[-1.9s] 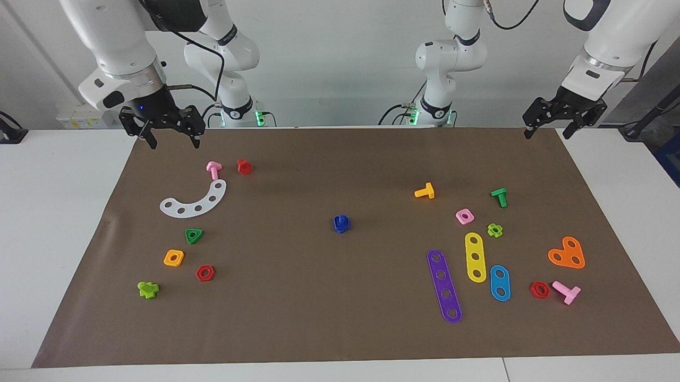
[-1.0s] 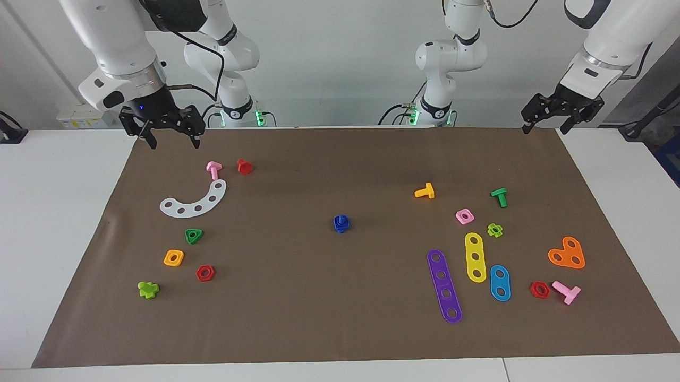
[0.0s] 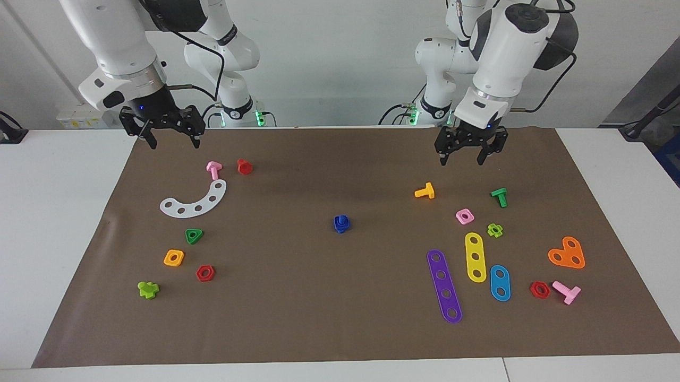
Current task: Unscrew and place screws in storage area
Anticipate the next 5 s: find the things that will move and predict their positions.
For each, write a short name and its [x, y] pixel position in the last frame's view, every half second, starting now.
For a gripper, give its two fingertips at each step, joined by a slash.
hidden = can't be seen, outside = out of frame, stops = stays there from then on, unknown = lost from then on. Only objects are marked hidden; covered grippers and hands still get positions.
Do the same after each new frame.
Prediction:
blue square nut: [341, 222] [341, 222] [341, 222] [341, 222] [341, 222] [341, 222] [341, 222] [342, 222] [343, 221] [343, 219] [359, 213]
robot's left gripper: [444, 163]/[479, 162] [387, 190]/[418, 187] [348, 205]/[378, 201] [331, 219]/[358, 216] [329, 221]/[355, 218] [330, 223]/[353, 220] [331, 223]/[353, 221] [333, 224]/[351, 222] [336, 225]/[349, 224] [335, 222]/[349, 221] [350, 216]/[364, 213]

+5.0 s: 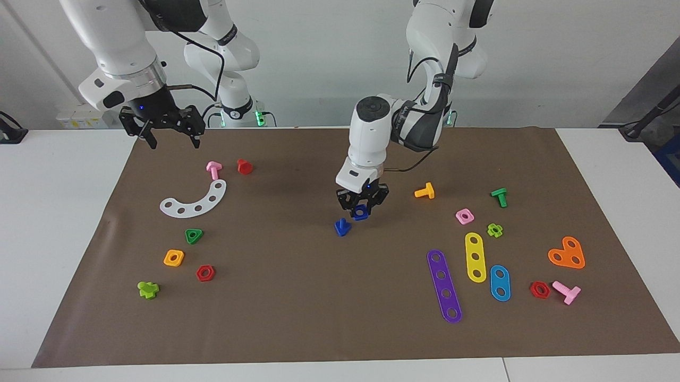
blue square nut: [360, 212] [402, 221] [429, 227] [437, 229] stops
robot's left gripper: [352, 215]/[367, 213] [397, 222]/[410, 220] [425, 230]/[438, 229] [428, 228]/[450, 226] [440, 215]/[470, 213] [502, 182]/[536, 180] [543, 156]/[582, 154] [538, 150]/[576, 149] [537, 149]/[575, 147] [532, 145]/[570, 145] [524, 140]/[562, 141]
robot's right gripper: [155, 145]/[195, 145] [155, 145]/[195, 145] [157, 148]/[197, 147] [241, 180]/[276, 178] [324, 215]/[354, 214] [332, 227]/[360, 225] [336, 230]/[353, 229] stops

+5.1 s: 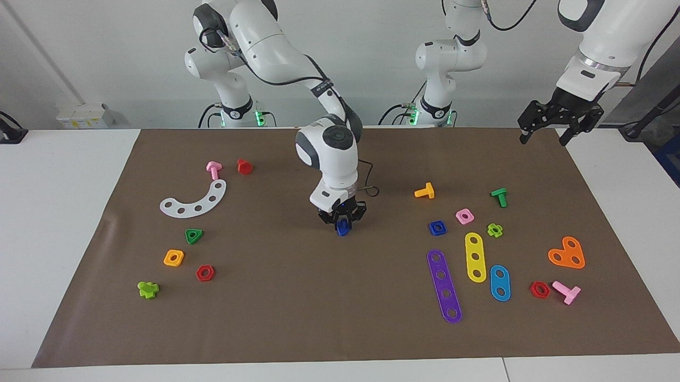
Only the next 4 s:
blue screw: [342, 227] [342, 227] [321, 227] [238, 233] [223, 234] stops
robot's right gripper: [336, 229]/[349, 227] [339, 228]/[345, 227] [317, 227]/[324, 227] [226, 234]/[233, 233] [213, 236]/[219, 235] [211, 234]/[225, 232] [177, 217]/[212, 218] [136, 149]/[172, 154] [139, 139]/[175, 144]

